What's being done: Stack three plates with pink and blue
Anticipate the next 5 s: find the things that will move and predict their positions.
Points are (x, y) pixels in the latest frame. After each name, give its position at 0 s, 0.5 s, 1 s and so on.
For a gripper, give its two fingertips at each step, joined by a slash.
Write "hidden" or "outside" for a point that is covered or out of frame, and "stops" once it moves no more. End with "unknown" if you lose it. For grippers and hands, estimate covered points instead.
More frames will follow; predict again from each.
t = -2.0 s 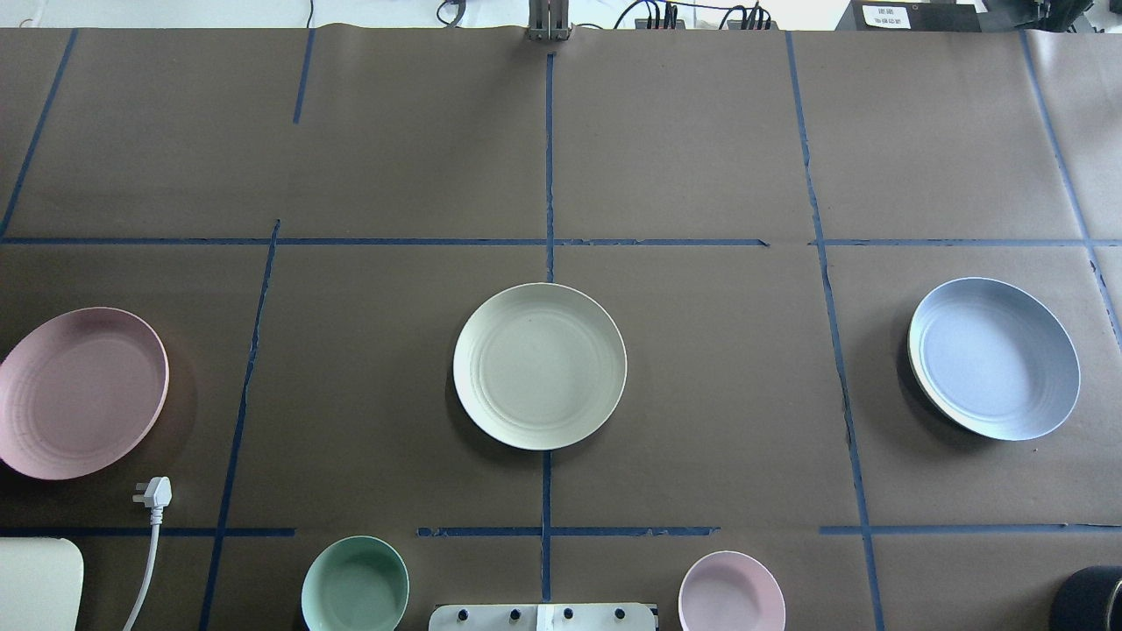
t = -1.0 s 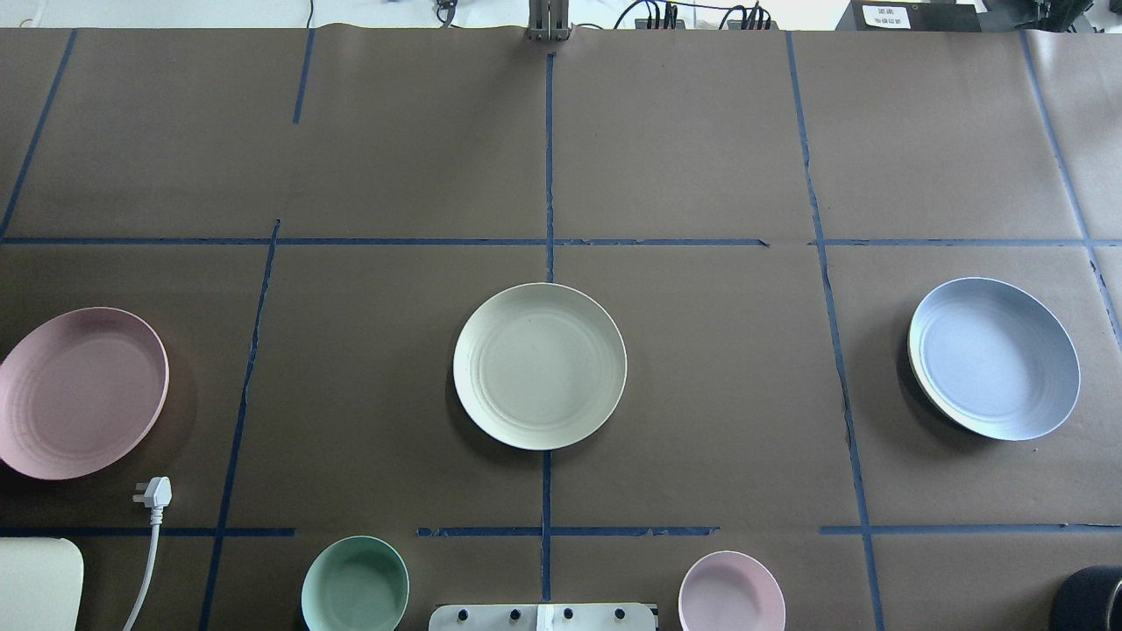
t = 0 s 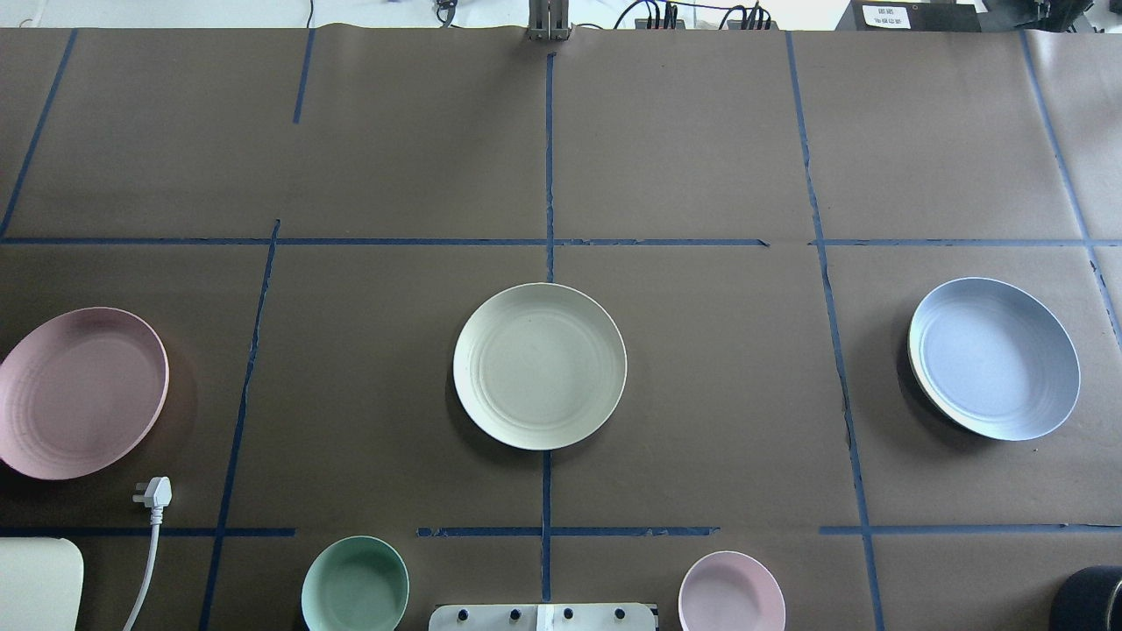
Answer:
pink plate: (81, 393) (81, 393) (86, 389) (210, 314) (406, 272) (484, 306) (535, 357) (542, 365) stops
blue plate: (994, 358) (994, 358) (994, 358) (994, 358) (994, 358) (994, 358) (994, 358) (994, 358) (994, 358) (985, 358) (885, 320)
robot's left gripper: outside outside/(27, 342) (22, 357)/(53, 359) (149, 298)/(151, 298) (345, 267)/(347, 266) (449, 339)/(451, 339) (441, 351)/(473, 347) (380, 322)/(435, 312) (373, 315)/(428, 304) stops
robot's right gripper: outside outside outside outside outside outside outside (1082, 311)/outside (1039, 338)/(1092, 337) (1033, 339)/(1057, 339) (973, 307)/(976, 307)

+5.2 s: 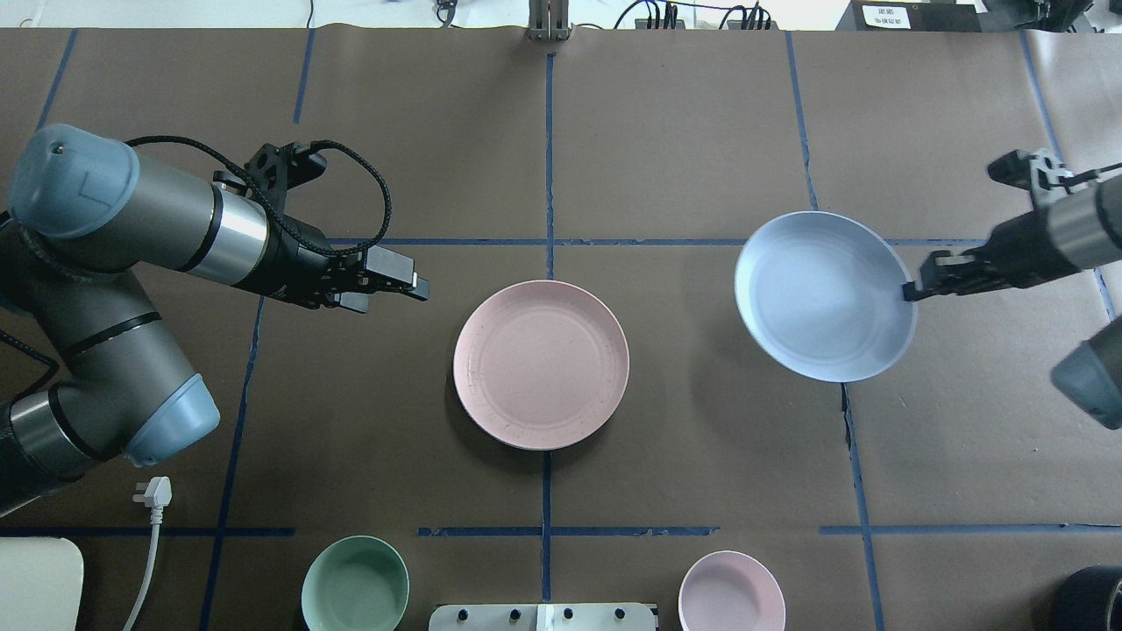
blue plate: (826, 296) (623, 318) (558, 341) (540, 363) stops
robot's left gripper: (373, 307)/(428, 296) (371, 300)/(426, 289) (370, 299)/(425, 287) (347, 298)/(401, 286) (196, 262)/(249, 259) outside/(28, 211) outside outside outside stops
robot's right gripper: (905, 294)/(907, 294) (704, 320)/(706, 320) (639, 347)/(642, 347) (629, 340)/(654, 344) (809, 271)/(871, 284) (1054, 225)/outside outside outside stops

